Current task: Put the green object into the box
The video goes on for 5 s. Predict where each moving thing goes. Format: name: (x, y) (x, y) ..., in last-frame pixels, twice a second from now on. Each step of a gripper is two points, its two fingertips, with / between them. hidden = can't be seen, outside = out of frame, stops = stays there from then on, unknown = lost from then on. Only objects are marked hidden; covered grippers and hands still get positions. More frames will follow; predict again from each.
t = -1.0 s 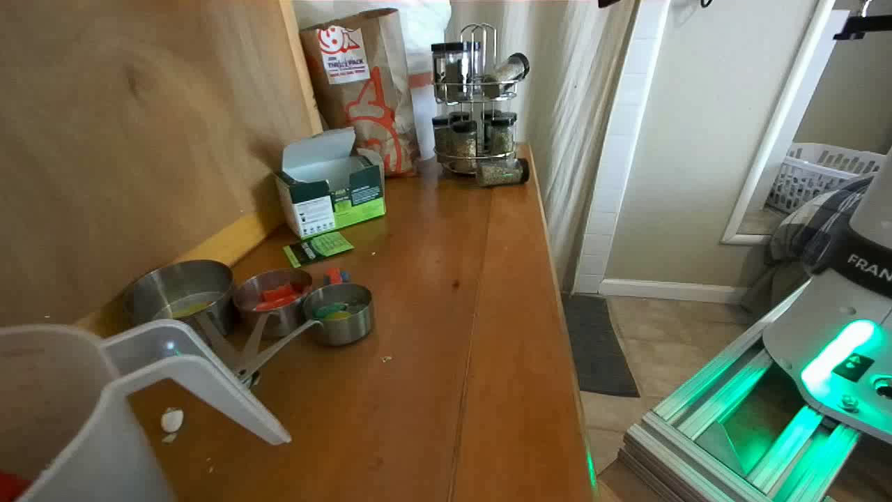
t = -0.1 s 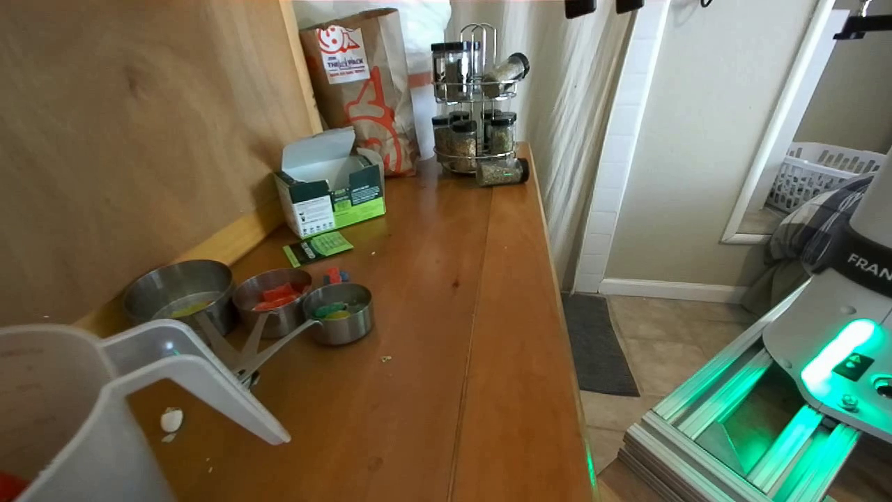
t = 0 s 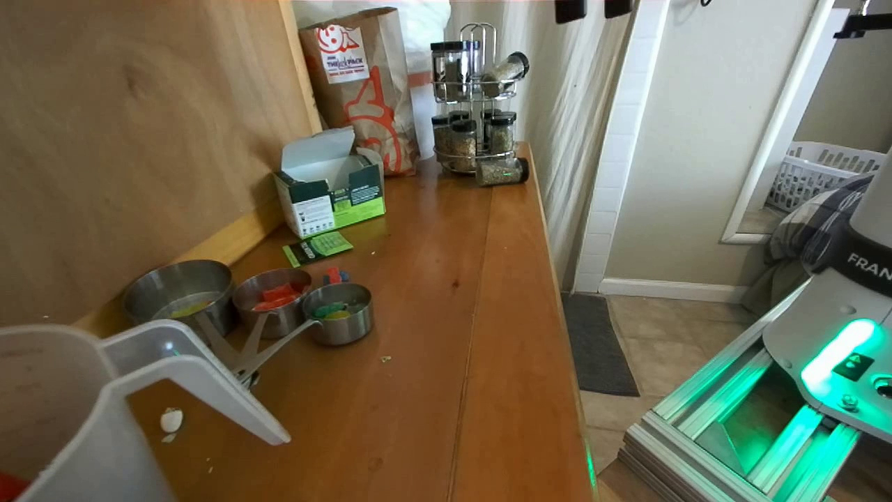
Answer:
gripper: (618, 15)/(574, 22) (577, 33)/(533, 42) (469, 59)/(399, 42) (387, 117)/(300, 108) (383, 120)/(299, 118) (368, 166)/(292, 176) (351, 224)/(281, 229) (350, 234)/(284, 241) (346, 232)/(280, 244) (343, 227)/(283, 246) (337, 239)/(280, 258)

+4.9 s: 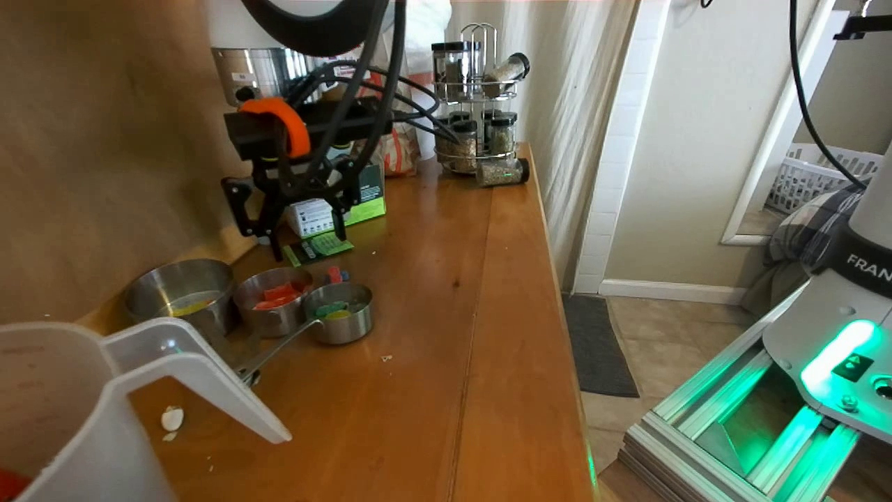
green tea packet: (318, 248) (321, 244) (316, 237) (298, 228) (279, 219) (300, 191) (307, 171) (319, 152) (323, 158) (324, 171) (325, 179)
gripper: (339, 238)/(281, 257) (320, 248)/(286, 259) (303, 251)/(302, 251) (296, 249)/(295, 249) (245, 204)/(244, 204) (289, 161)/(288, 161) (293, 145)/(292, 145) (318, 130)/(318, 130) (309, 123)/(308, 123) (323, 125)/(318, 132) (294, 129)/(260, 140)

